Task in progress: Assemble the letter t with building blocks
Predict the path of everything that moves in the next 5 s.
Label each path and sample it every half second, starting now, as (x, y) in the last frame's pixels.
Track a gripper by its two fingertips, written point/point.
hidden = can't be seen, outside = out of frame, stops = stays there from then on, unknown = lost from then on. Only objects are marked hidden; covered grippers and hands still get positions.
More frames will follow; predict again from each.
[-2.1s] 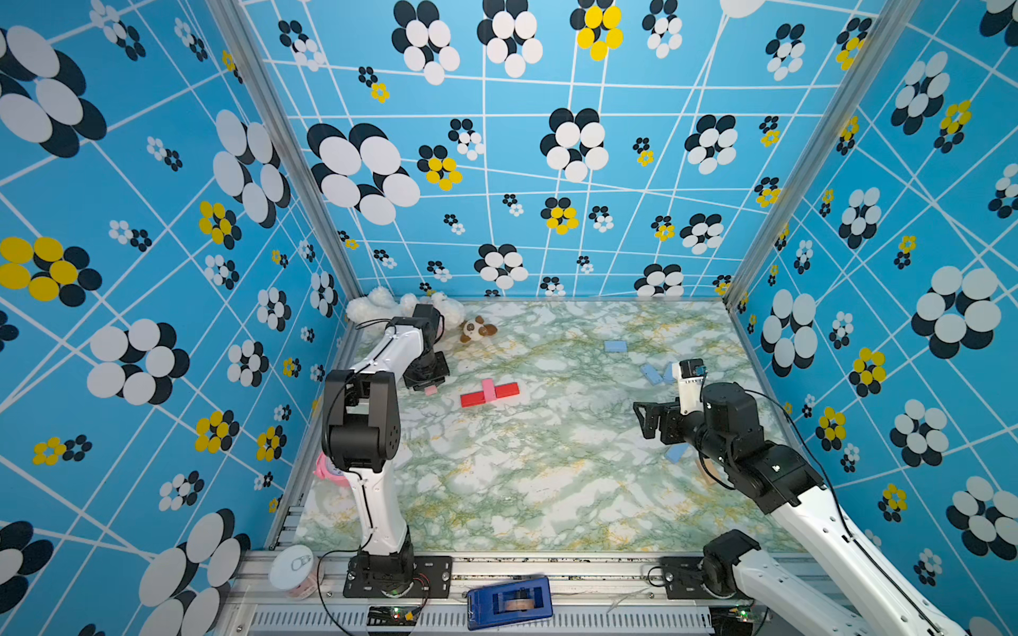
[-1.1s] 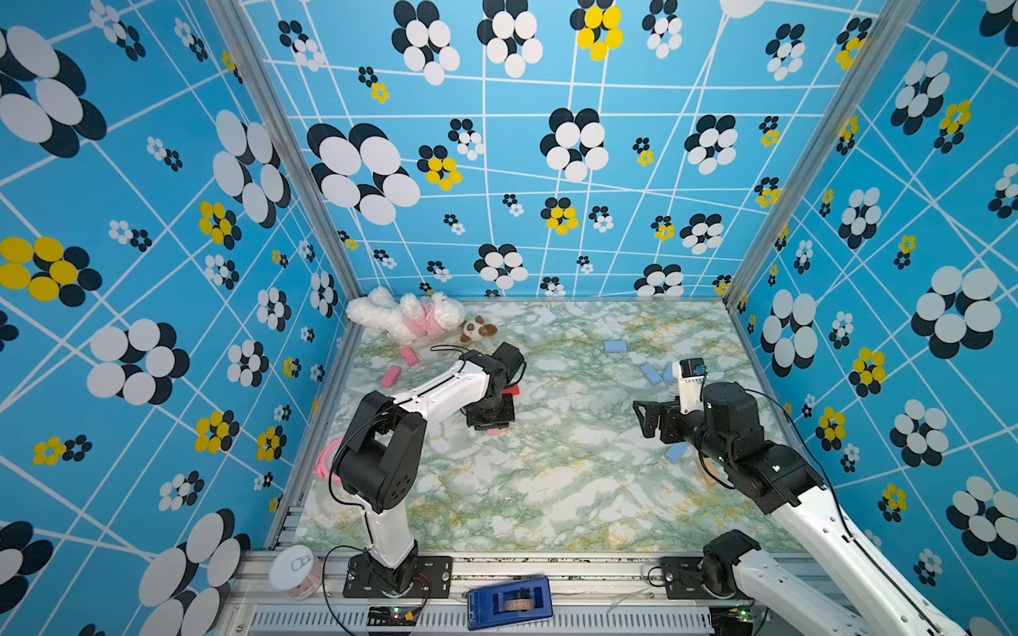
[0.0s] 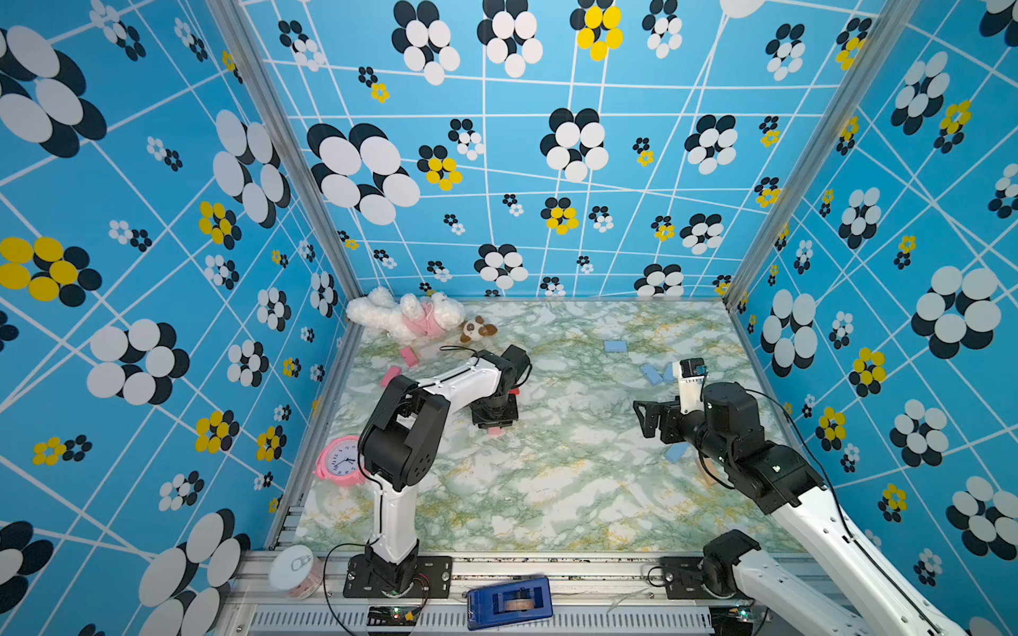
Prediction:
robot's left gripper: (488, 427)/(501, 425) (487, 421)/(501, 419) (487, 420)/(500, 418) (486, 419)/(500, 417) (487, 417)/(500, 415) (487, 415)/(500, 414) (484, 415)/(501, 413) (481, 415)/(504, 412) (459, 369)/(491, 360) (408, 369)/(433, 358) (402, 364)/(421, 356)

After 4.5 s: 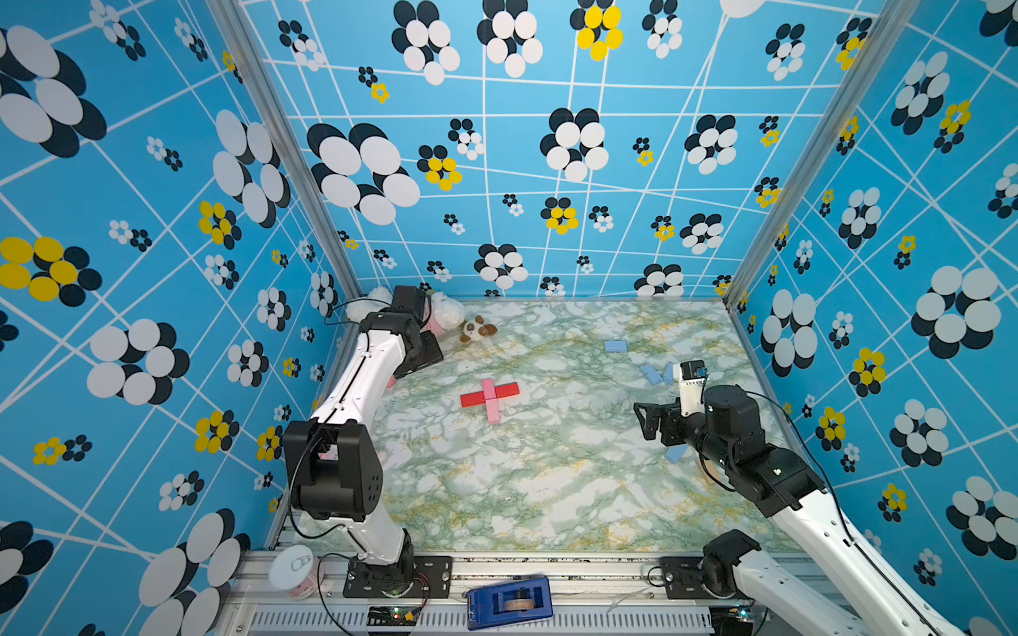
robot's left gripper: (408, 369)/(434, 358) (402, 364)/(421, 356) (401, 364)/(418, 356) (403, 360)/(417, 353) (404, 359)/(416, 354) (403, 360)/(415, 355) (404, 360)/(415, 355) (405, 361)/(415, 356) (410, 368)/(421, 364) (444, 399)/(456, 396) (460, 425)/(473, 422)

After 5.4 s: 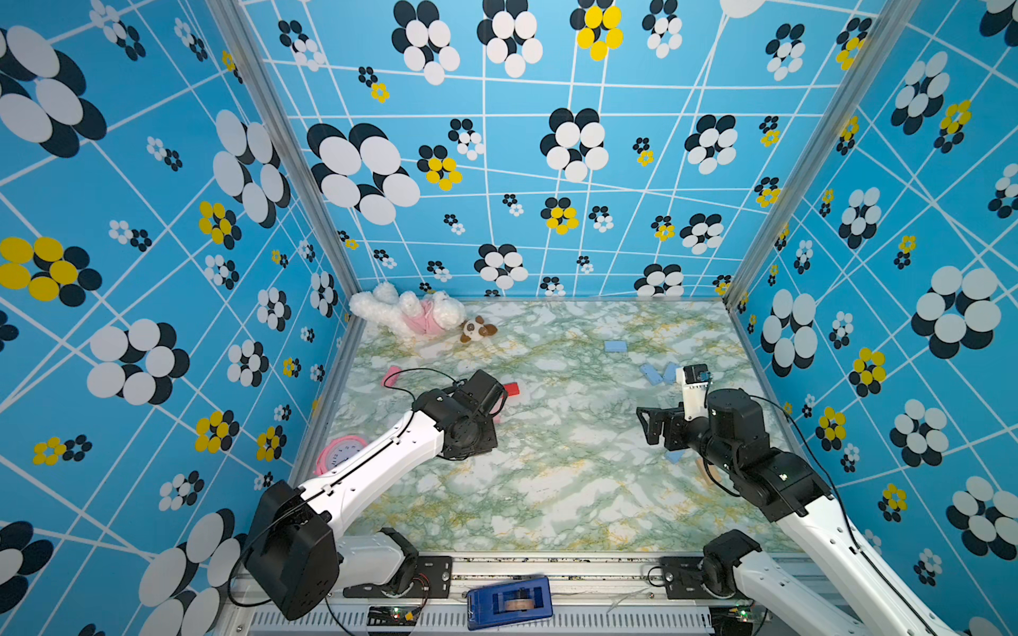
robot's left gripper: (471, 446)/(484, 443) (493, 448)/(504, 446) (496, 444)/(507, 443) (492, 445)/(504, 444) (492, 444)/(504, 444) stops

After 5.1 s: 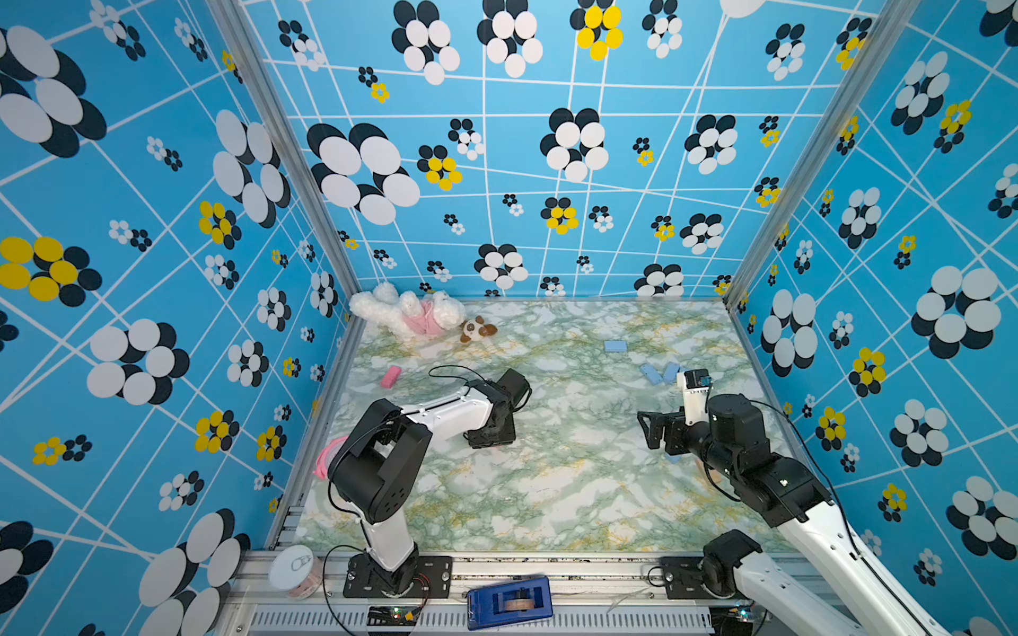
robot's left gripper: (482, 441)/(501, 438) (481, 441)/(503, 438) (486, 441)/(507, 438) (487, 440)/(508, 437) (489, 436)/(510, 433) (483, 437)/(505, 434) (422, 388)/(450, 376) (377, 372)/(400, 364) (382, 372)/(403, 369) stops

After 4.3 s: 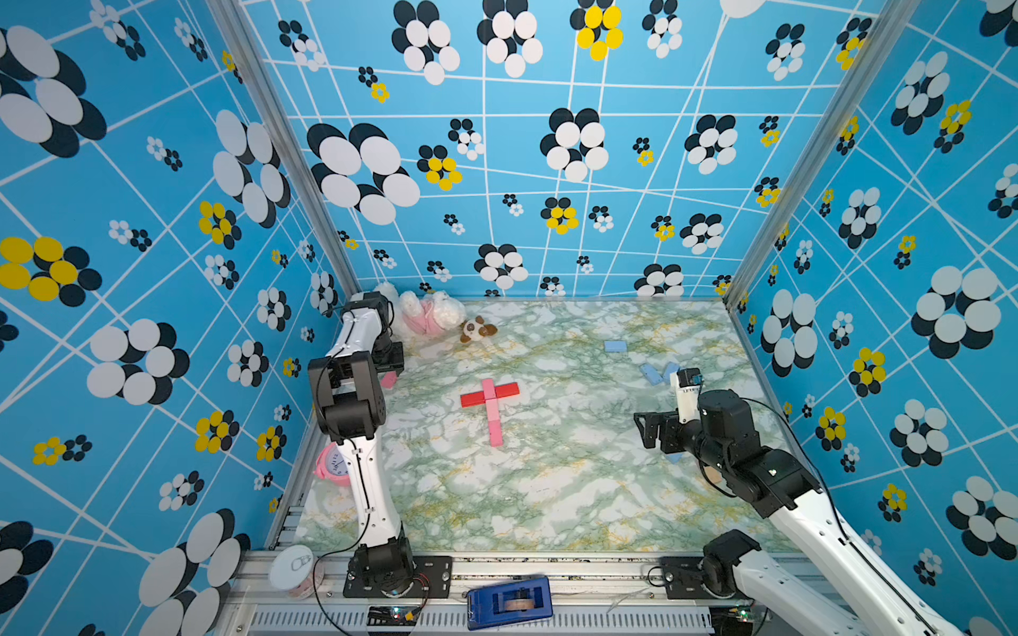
pink block: (390, 377) (392, 379) (395, 382) (398, 385) hidden (487, 385) (508, 396) hidden hidden hidden hidden
robot's left gripper: (378, 377)/(398, 374) (382, 380)/(401, 377) (387, 378)/(399, 376) (393, 385)/(404, 383) (424, 365)/(436, 367) (464, 367)/(475, 373) (502, 396)/(509, 406) (517, 415)/(522, 426) (517, 425)/(520, 436) stops

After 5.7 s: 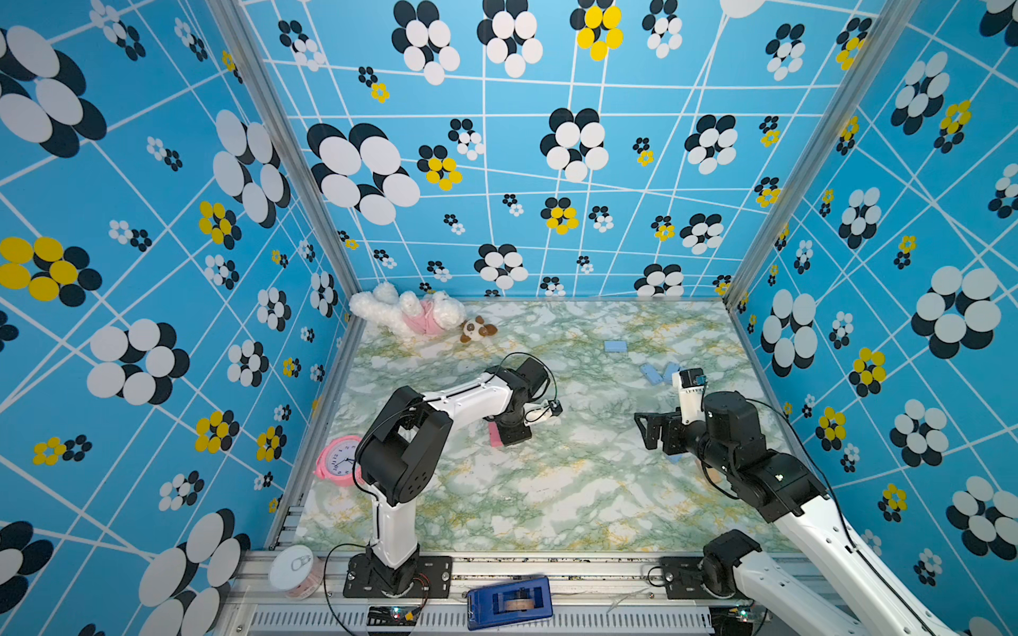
robot's left gripper: (513, 429)/(516, 441) (512, 430)/(516, 441) (512, 430)/(515, 441) (512, 430)/(515, 441) (506, 430)/(510, 443) (504, 427)/(510, 444) (499, 399)/(512, 416) (471, 427)/(473, 427) (478, 446)/(479, 446) stops

